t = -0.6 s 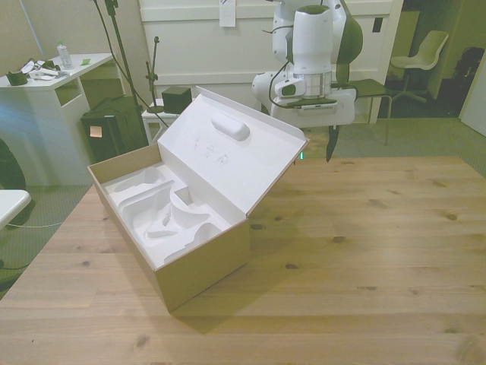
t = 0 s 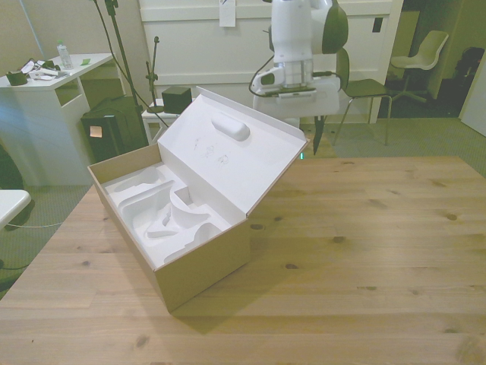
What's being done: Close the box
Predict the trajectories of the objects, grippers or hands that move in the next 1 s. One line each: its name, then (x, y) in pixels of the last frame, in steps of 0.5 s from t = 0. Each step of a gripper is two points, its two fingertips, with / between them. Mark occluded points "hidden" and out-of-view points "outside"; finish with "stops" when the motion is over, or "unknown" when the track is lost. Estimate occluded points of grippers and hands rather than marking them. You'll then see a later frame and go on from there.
brown cardboard box with hinged lid: (196, 196) (181, 195) (174, 213)
gripper: (280, 153)/(311, 151) (177, 103)/(206, 100) (163, 121)/(193, 119)

